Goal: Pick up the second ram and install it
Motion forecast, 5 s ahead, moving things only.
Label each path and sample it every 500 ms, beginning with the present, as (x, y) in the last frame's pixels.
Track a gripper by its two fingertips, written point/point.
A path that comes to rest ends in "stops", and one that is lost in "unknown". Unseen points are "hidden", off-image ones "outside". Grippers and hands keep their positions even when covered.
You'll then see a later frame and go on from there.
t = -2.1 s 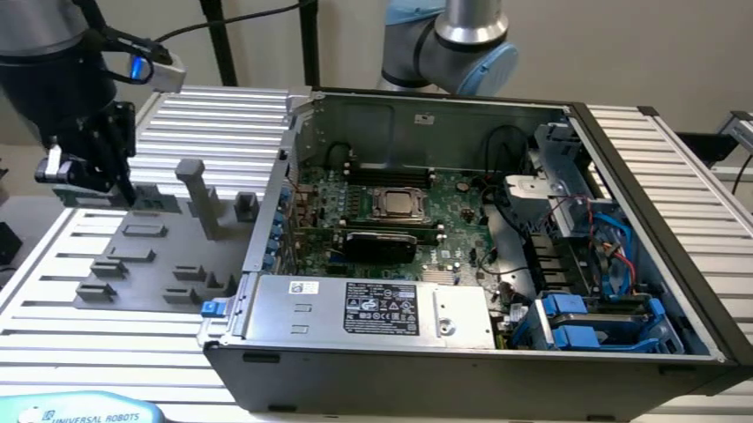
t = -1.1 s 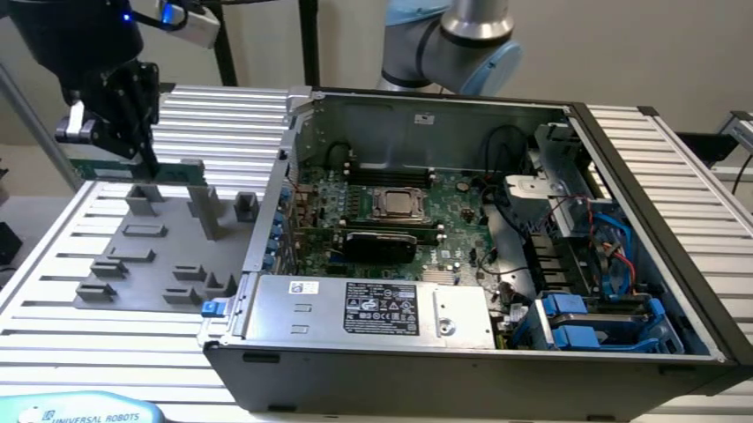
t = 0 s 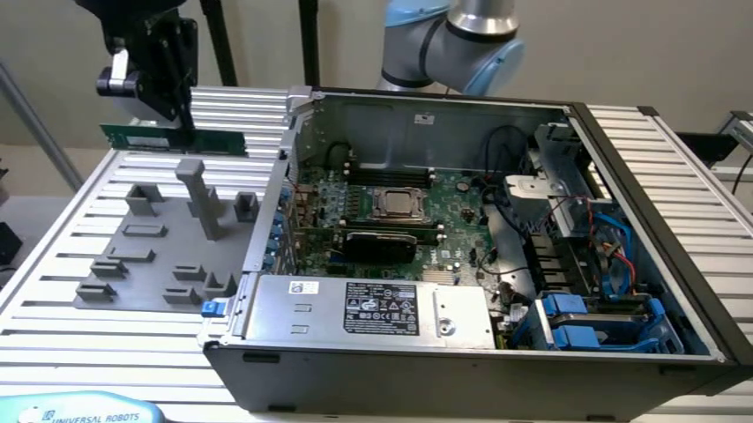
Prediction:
green RAM stick: (174, 140) (197, 134) (220, 132) (245, 132) (270, 133) (295, 134) (319, 134) (344, 135) (362, 136) (376, 136) (386, 136)
gripper: (188, 140)/(186, 143) (210, 134)/(209, 137) (234, 133)/(233, 135) (258, 133)/(257, 136) (283, 134)/(282, 136) (307, 134)/(306, 137) (331, 135)/(331, 138) (353, 136)/(353, 139) (371, 137)/(371, 139) (384, 137)/(385, 139) (394, 136)/(394, 138)

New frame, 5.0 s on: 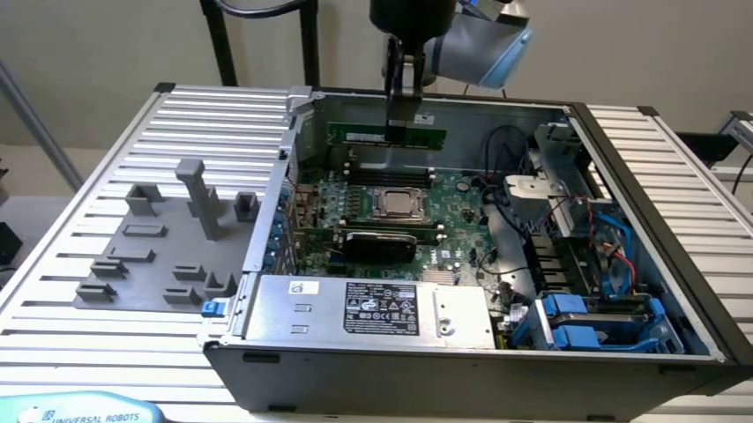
green RAM stick: (386, 136) (395, 135) (400, 136) (404, 137) (403, 139) (403, 140) (402, 140) (402, 143) (402, 147) (401, 154) (401, 161)
gripper: (394, 136)/(394, 138) (401, 136)/(401, 138) (405, 135)/(406, 137) (409, 137)/(409, 139) (408, 140)/(409, 142) (408, 140)/(409, 142) (408, 140)/(409, 142) (408, 141)/(408, 143) (407, 147)/(408, 149) (407, 154)/(407, 155) (406, 161)/(406, 163)

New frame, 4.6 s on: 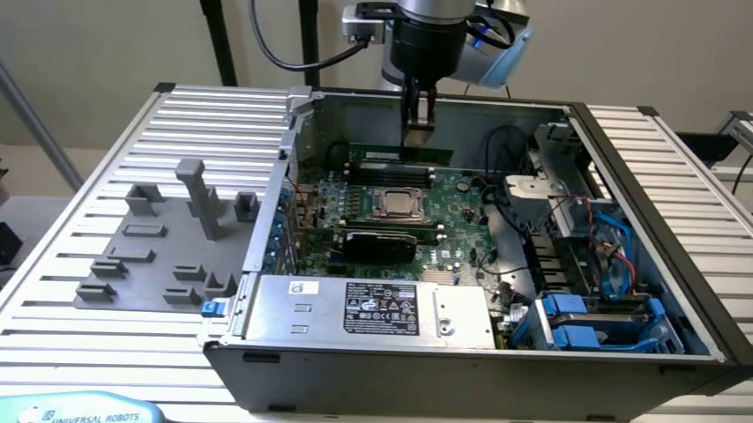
green RAM stick: (401, 155) (400, 162) (400, 170) (399, 176) (398, 179) (398, 186) (397, 192) (396, 197) (395, 202) (394, 207) (394, 212)
gripper: (407, 155)/(407, 157) (406, 162)/(406, 164) (405, 170)/(406, 172) (405, 176)/(405, 178) (404, 178)/(404, 180) (404, 185)/(404, 187) (403, 191)/(403, 193) (402, 196)/(402, 198) (400, 200)/(401, 202) (399, 205)/(399, 207) (399, 209)/(399, 211)

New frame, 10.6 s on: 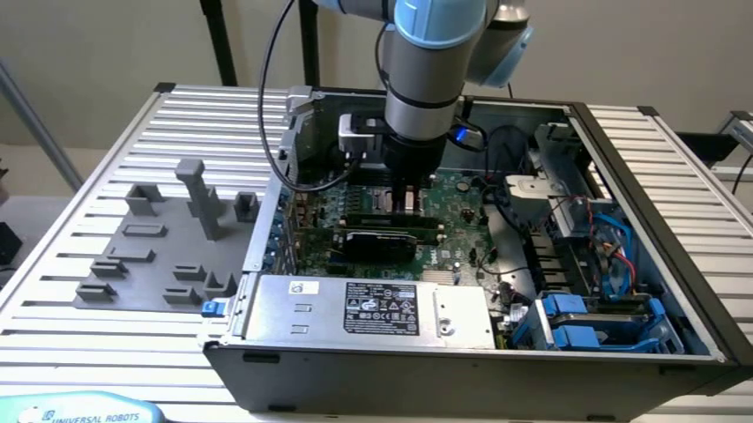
gripper: (397, 221)/(397, 223) (397, 217)/(397, 226) (398, 209)/(399, 219) (399, 205)/(399, 212) (399, 208)/(399, 209) (399, 208)/(399, 209) (399, 208)/(399, 209) (399, 209)/(399, 210) (398, 213)/(398, 213) (397, 216)/(397, 217) (396, 219)/(396, 219)

